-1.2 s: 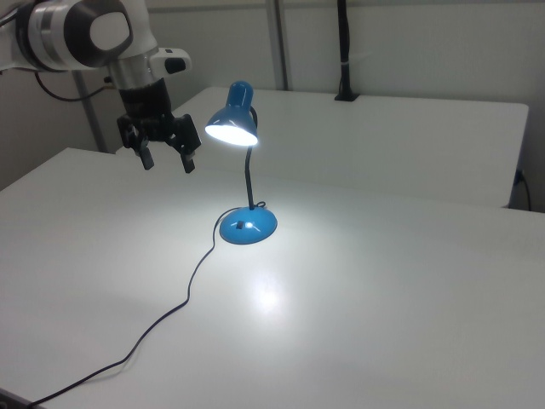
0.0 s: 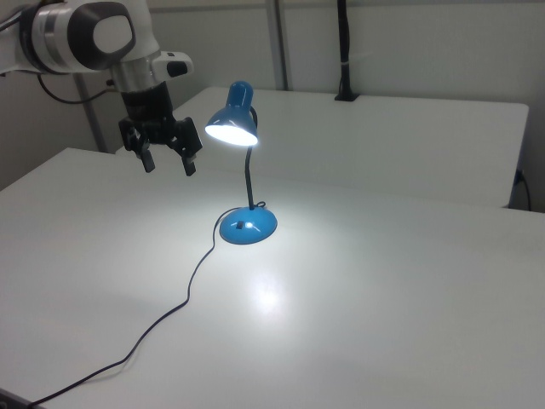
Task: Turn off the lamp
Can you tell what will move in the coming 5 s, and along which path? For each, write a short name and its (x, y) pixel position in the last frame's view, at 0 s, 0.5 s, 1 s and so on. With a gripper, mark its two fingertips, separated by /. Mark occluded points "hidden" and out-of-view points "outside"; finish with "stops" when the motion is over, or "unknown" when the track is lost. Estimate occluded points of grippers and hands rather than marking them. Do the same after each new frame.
gripper: (191, 173)/(154, 171) (188, 176)/(158, 174) (176, 179)/(173, 178) (179, 180)/(179, 180) (203, 196)/(202, 196) (227, 207)/(227, 207) (238, 219)/(238, 219) (240, 225)/(240, 225) (242, 225)/(242, 225) (242, 226)/(242, 226) (239, 237)/(239, 237)

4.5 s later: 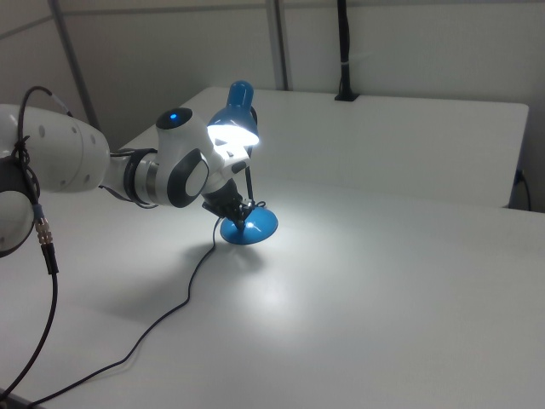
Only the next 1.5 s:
gripper: (242, 226)/(242, 226) (239, 238)/(238, 238) (218, 248)/(218, 248) (190, 217)/(185, 216)

